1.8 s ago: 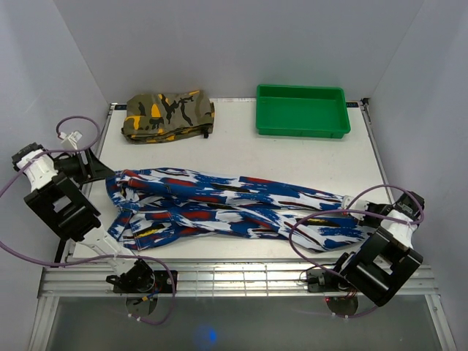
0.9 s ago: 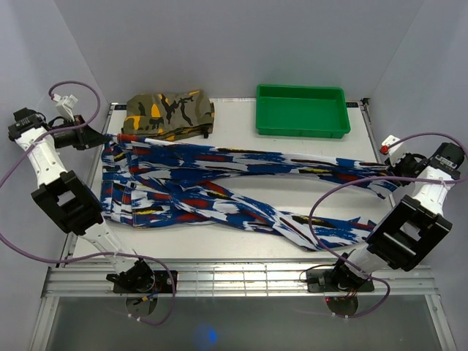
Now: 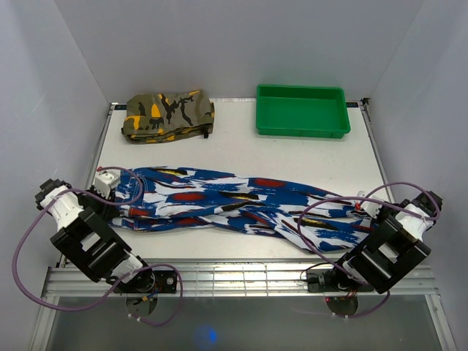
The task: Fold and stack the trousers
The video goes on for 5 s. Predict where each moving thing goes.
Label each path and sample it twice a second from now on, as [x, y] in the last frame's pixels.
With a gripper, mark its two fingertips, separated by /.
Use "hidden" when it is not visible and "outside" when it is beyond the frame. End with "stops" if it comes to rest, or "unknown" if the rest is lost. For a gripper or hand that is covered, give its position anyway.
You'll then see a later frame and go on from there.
blue patterned trousers: [239, 205] [239, 205] [239, 205] [240, 205] [241, 205] [240, 205] [235, 200] [230, 192] [224, 184] stops
robot's left gripper: [116, 210]/[120, 213] [109, 205]/[121, 214] [115, 194]/[122, 209] [126, 199]/[129, 214] [126, 202]/[128, 218] [127, 205]/[127, 207] [113, 173]/[113, 173] [109, 155]/[109, 155] [109, 124]/[127, 130] [110, 172]/[130, 179] [121, 194]/[138, 198]
robot's right gripper: [383, 217]/[383, 217] [385, 213]/[385, 213] [386, 212]/[386, 212] [389, 209]/[389, 209] [389, 210]/[389, 210] [390, 208]/[390, 208] [396, 196]/[396, 196] [386, 179]/[386, 179] [368, 144]/[383, 130] [364, 212]/[375, 194] [347, 252]/[346, 233]

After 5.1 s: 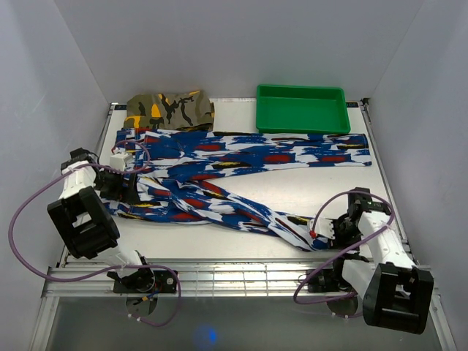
blue patterned trousers: [223, 183] [226, 178] [227, 174] [227, 174] [227, 174] [227, 173] [234, 173] [237, 174] stops
robot's left gripper: [123, 197]/[140, 201] [120, 202]/[136, 207] [113, 201]/[130, 207] [100, 189]/[118, 190] [104, 194]/[122, 194] [110, 206]/[125, 208] [97, 196]/[115, 199] [105, 203]/[120, 200] [119, 204]/[119, 204] [109, 194]/[109, 194] [107, 196]/[107, 196]
robot's right gripper: [344, 248]/[342, 236] [341, 197]/[341, 197] [338, 190]/[345, 183] [353, 207]/[366, 196] [338, 226]/[346, 210] [356, 167]/[356, 167] [362, 169]/[370, 166] [361, 195]/[374, 193] [367, 198]/[377, 198] [382, 192]/[394, 191] [373, 198]/[381, 198]

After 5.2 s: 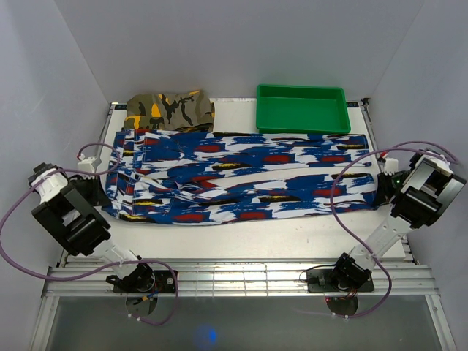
blue patterned trousers: [237, 176] [237, 183] [237, 190] [237, 192] [237, 190] [238, 186] [238, 186] [236, 190] [231, 198] stops
robot's left gripper: [109, 202]/[111, 202] [98, 206]/[99, 206] [96, 218]/[103, 218] [112, 176]/[127, 183] [136, 204]/[143, 205] [125, 193]/[135, 194] [133, 173]/[144, 174] [131, 186]/[143, 188] [118, 188]/[134, 191] [101, 139]/[115, 146] [108, 148]/[119, 157]
robot's right gripper: [374, 205]/[374, 205] [387, 207]/[387, 207] [384, 248]/[389, 246] [377, 201]/[382, 199] [354, 213]/[355, 213] [347, 175]/[347, 174] [326, 150]/[327, 149] [334, 160]/[335, 160] [338, 184]/[342, 180] [344, 155]/[352, 143] [341, 160]/[343, 155]

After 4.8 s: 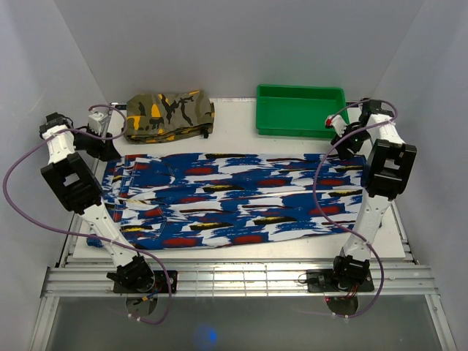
blue patterned trousers: [230, 199] [230, 199] [230, 199] [230, 199] [229, 201] [228, 216] [228, 221] [228, 228] [228, 228] [231, 211] [233, 201]
robot's left gripper: [109, 149]/[120, 156] [109, 146]/[118, 155] [120, 155]/[125, 161] [123, 158]/[123, 158] [102, 150]/[102, 150] [101, 217]/[101, 217] [97, 213]/[97, 213] [104, 251]/[104, 251] [115, 248]/[115, 248] [116, 209]/[116, 209] [110, 203]/[110, 203]
robot's right gripper: [340, 159]/[345, 149] [341, 160]/[342, 157] [341, 160]/[342, 160] [343, 158]/[343, 158] [360, 156]/[360, 156] [363, 217]/[363, 217] [366, 201]/[366, 201] [362, 220]/[362, 220] [363, 217]/[363, 217] [362, 215]/[362, 215] [350, 175]/[356, 163]

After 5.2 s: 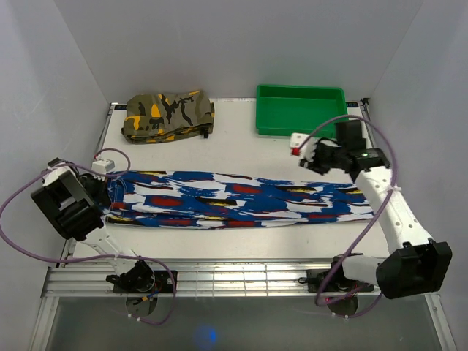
blue patterned trousers: [234, 200] [244, 200] [264, 199] [269, 198] [269, 197] [269, 197] [268, 197] [268, 197] [268, 197] [268, 198] [266, 201]
robot's left gripper: [111, 203]/[111, 203] [134, 204]/[134, 204] [163, 205]/[163, 205] [160, 197]/[160, 197] [160, 197]/[160, 197] [159, 190]/[159, 190] [150, 195]/[150, 195] [153, 211]/[153, 211] [155, 215]/[155, 215] [154, 219]/[154, 219] [149, 220]/[149, 220]
robot's right gripper: [306, 165]/[309, 156] [246, 203]/[246, 198] [210, 183]/[212, 174] [190, 227]/[189, 225] [185, 215]/[185, 215] [185, 214]/[185, 214] [185, 210]/[185, 210] [185, 209]/[185, 209] [185, 208]/[185, 208] [194, 217]/[194, 212] [222, 213]/[224, 202]

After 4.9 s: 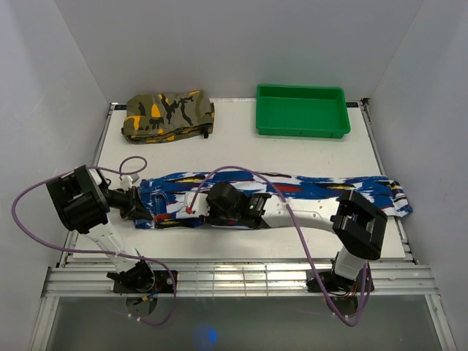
blue patterned trousers: [266, 200] [265, 202] [263, 203] [263, 202] [263, 202] [262, 202] [262, 202] [261, 204] [252, 202] [233, 197] [227, 197]
robot's left gripper: [151, 219]/[151, 219] [147, 221]/[147, 221] [146, 221]/[146, 221] [145, 221]/[145, 221] [144, 221]/[144, 221] [144, 222]/[144, 222] [143, 222]/[143, 222] [141, 222]/[141, 222] [128, 220]/[128, 220] [101, 195]/[110, 193] [134, 192]/[140, 192]
robot's right gripper: [211, 215]/[213, 203] [225, 221]/[226, 212] [232, 228]/[232, 216] [236, 219]/[236, 216] [237, 216]/[237, 212] [237, 215]/[237, 215] [237, 214]/[237, 214] [237, 228]/[237, 228] [223, 228]/[223, 228] [200, 223]/[200, 223] [196, 224]/[197, 222]

